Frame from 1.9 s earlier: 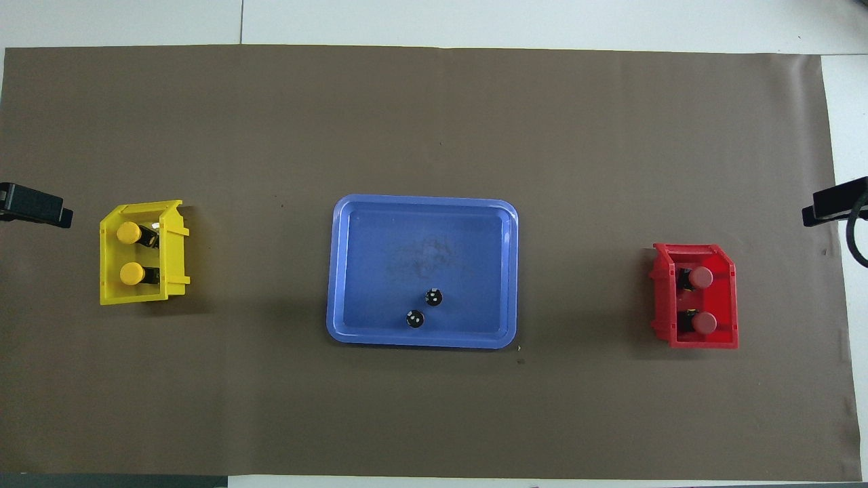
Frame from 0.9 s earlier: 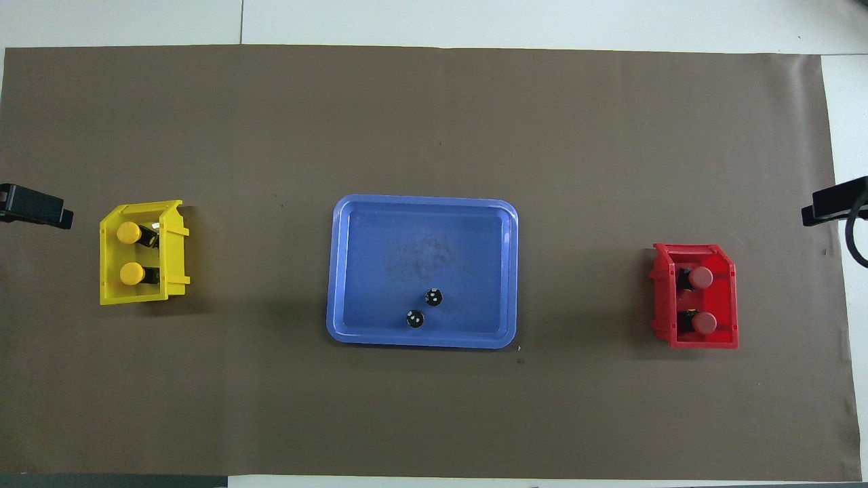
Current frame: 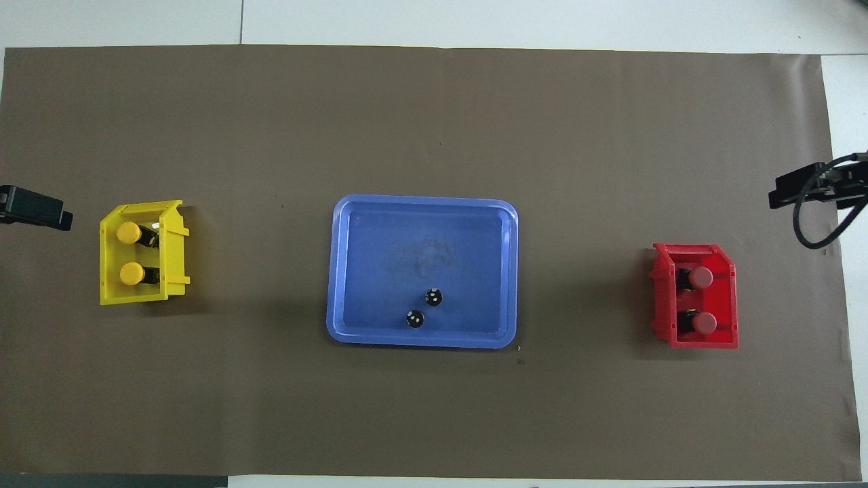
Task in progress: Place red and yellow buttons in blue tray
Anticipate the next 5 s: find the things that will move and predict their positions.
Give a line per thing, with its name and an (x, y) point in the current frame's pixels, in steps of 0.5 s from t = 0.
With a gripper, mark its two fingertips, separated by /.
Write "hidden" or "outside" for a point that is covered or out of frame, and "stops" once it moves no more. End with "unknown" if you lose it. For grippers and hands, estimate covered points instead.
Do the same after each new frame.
red push button: (696, 278) (696, 278) (696, 278) (696, 278) (696, 278) (696, 278) (698, 274) (720, 251) (612, 219) hidden hidden
robot's left gripper: (61, 220)/outside (59, 222)/outside (65, 229)/outside (72, 230)/(3, 227) (65, 230)/outside (64, 228)/outside (65, 228)/outside (66, 229)/outside (70, 233)/(1, 232) (95, 235)/(31, 234) (126, 233)/(74, 233)
robot's right gripper: (836, 199)/(772, 199) (745, 234)/(703, 235) (726, 263)/(689, 266) (721, 270)/(687, 273) (717, 270)/(684, 273) (713, 272)/(683, 274) (710, 272)/(688, 274) (749, 244)/(724, 248) (652, 204)/(624, 205) (484, 209)/(460, 208) (452, 233)/(429, 233)

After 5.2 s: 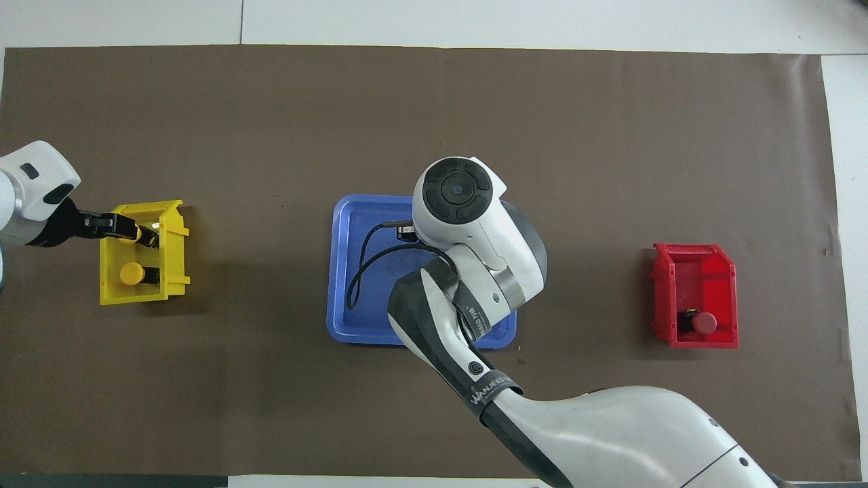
yellow push button: (137, 235) (137, 235) (137, 235) (137, 235) (136, 232) (192, 230) (304, 231) (364, 235) (392, 241) (400, 242) (399, 240)
robot's left gripper: (130, 230)/(88, 229) (144, 216)/(109, 217) (139, 217)/(104, 219) (140, 222)/(106, 225) (140, 228)/(114, 230) (108, 194)/(82, 195) (309, 212)/(284, 216) (389, 225)/(367, 230) (399, 229)/(377, 234) (406, 231)/(379, 237) (390, 211)/(349, 222)
robot's right gripper: (451, 237)/(429, 238) (463, 237)/(419, 239) (619, 213)/(568, 213) (741, 284)/(690, 286) (727, 303)/(683, 305) (729, 298)/(687, 303) (720, 307)/(684, 311) (719, 311)/(685, 317) (718, 314)/(686, 320) stops

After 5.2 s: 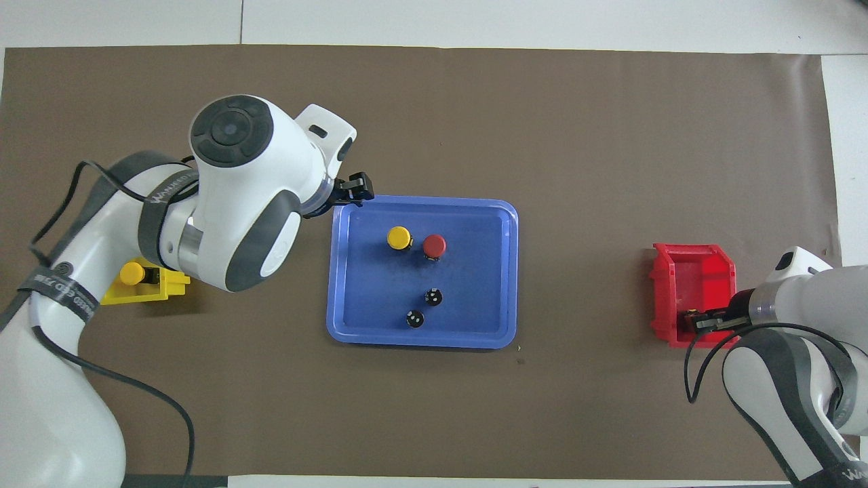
red push button: (698, 323) (706, 313) (706, 271) (535, 223) (486, 234) (481, 245) stops
robot's left gripper: (357, 198)/(310, 210) (207, 180)/(145, 186) (108, 216)/(36, 216) (102, 223)/(30, 221) (88, 223)/(16, 222) (82, 224)/(10, 221) (82, 224)/(10, 221) (98, 225)/(34, 224) (135, 249)/(93, 249) (144, 251)/(109, 252) (154, 258)/(120, 259)
robot's right gripper: (711, 316)/(690, 321) (723, 312)/(701, 317) (736, 257)/(711, 264) (544, 214)/(518, 214) (499, 228)/(476, 228) (496, 241)/(474, 241) (516, 232)/(466, 232) (668, 193)/(603, 182) (865, 189)/(784, 182) outside/(828, 207) outside/(823, 216)

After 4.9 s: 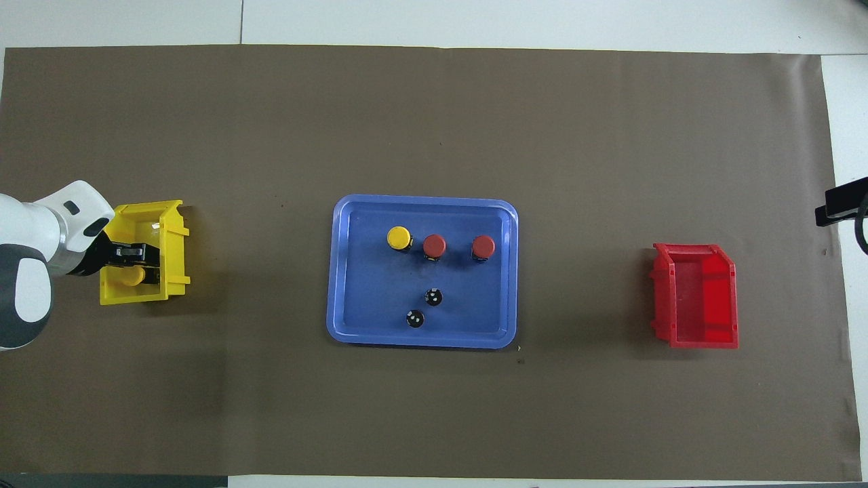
yellow push button: (138, 274) (138, 274) (138, 274) (129, 257) (189, 235) (287, 231) (354, 240) (366, 243) stops
robot's left gripper: (153, 257)/(119, 258) (149, 260)/(115, 262) (150, 266)/(118, 268) (143, 259)/(121, 260) (135, 211)/(108, 212) (327, 225)/(303, 227) (361, 232)/(338, 233) (375, 234)/(354, 236) (374, 229)/(337, 232) (322, 222)/(264, 226) (186, 208)/(121, 207)

